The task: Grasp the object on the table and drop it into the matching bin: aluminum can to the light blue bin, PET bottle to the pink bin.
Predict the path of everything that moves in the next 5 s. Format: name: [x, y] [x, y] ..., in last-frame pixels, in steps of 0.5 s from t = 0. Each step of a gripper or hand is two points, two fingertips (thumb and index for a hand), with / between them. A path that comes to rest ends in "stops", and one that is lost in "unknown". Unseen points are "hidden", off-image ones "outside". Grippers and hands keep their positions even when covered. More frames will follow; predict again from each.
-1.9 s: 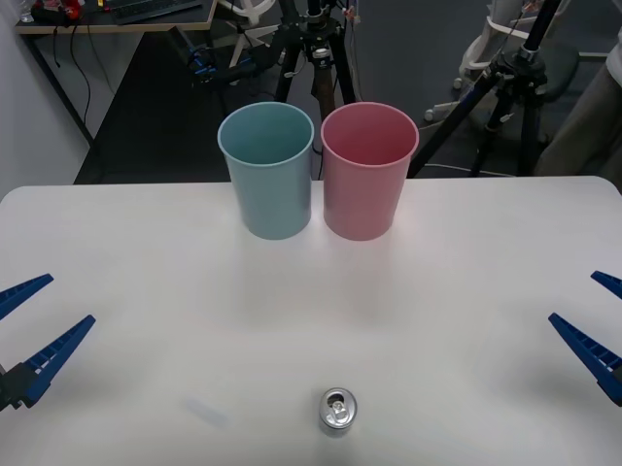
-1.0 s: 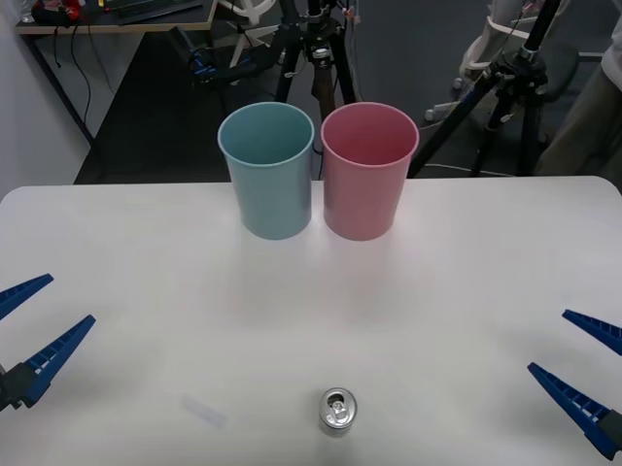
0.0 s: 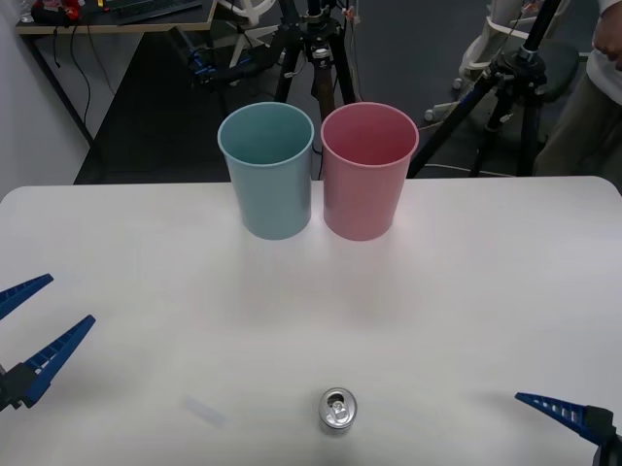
hand on the left: [620, 55]/[612, 59] [610, 54]/[602, 61] [599, 53]/[591, 63] [589, 52]/[581, 65] [579, 49]/[571, 62] [569, 46]/[561, 60] [562, 44]/[553, 59] [557, 42]/[548, 56] stops
hand on the right: outside outside outside [619, 63]/[614, 71] [611, 59]/[604, 66] [608, 53]/[594, 62] [601, 50]/[586, 61] [597, 48]/[580, 59] stops
robot's right gripper: outside/[519, 402] outside/[484, 419] outside/[449, 409] outside/[420, 401] outside/[395, 399] [344, 452]/[375, 386] [321, 445]/[354, 381] [304, 444]/[338, 380] [297, 435]/[332, 372] [306, 417]/[324, 384] [314, 402]/[316, 398]

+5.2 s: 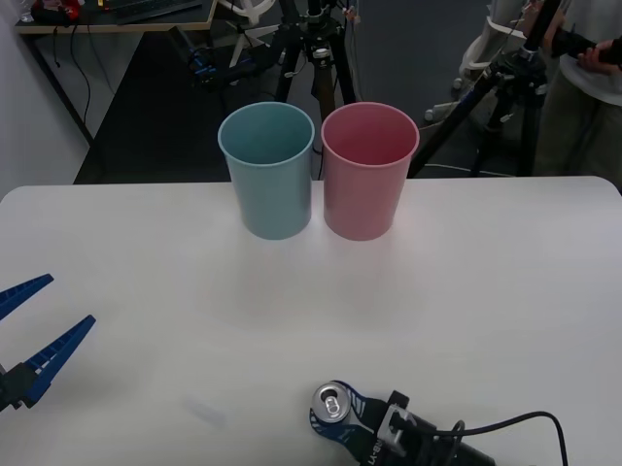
aluminum can: [331, 406] [340, 382] [360, 331] [374, 273] [348, 215] [322, 158] [300, 111] [287, 92] [276, 79] [267, 99] [260, 152]
hand on the left: [556, 38]/[547, 51] [567, 23]/[559, 36] [577, 6]/[570, 18] outside outside outside outside outside outside outside outside
hand on the right: [597, 45]/[579, 55] [605, 38]/[588, 46] [615, 23]/[599, 27] [617, 11]/[606, 15] outside outside outside outside outside outside outside
robot's right gripper: [314, 400]/[316, 396] [321, 374]/[324, 370] [342, 314]/[346, 310] [360, 253]/[364, 249] [333, 203]/[337, 200] [295, 153]/[299, 150] [286, 86]/[290, 84] [273, 67]/[277, 66] [263, 62]/[267, 61] [251, 66]/[267, 61] [228, 73]/[286, 55]

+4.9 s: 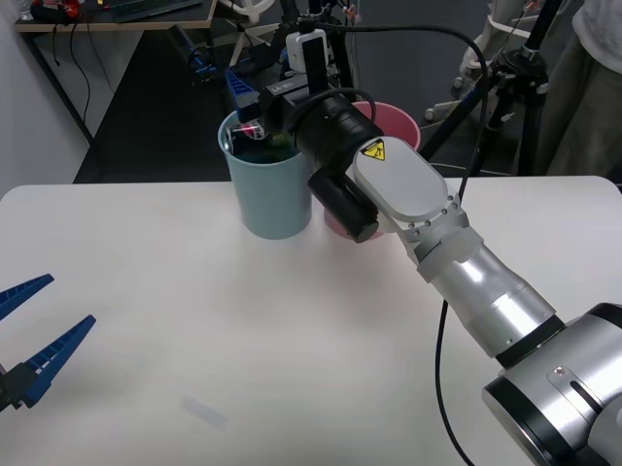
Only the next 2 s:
aluminum can: [259, 142] [261, 174] stops
robot's right gripper: [233, 72]/[283, 56] [227, 71]/[285, 53] [243, 90]/[301, 66] [293, 158]/[347, 122] [378, 235]/[421, 187]

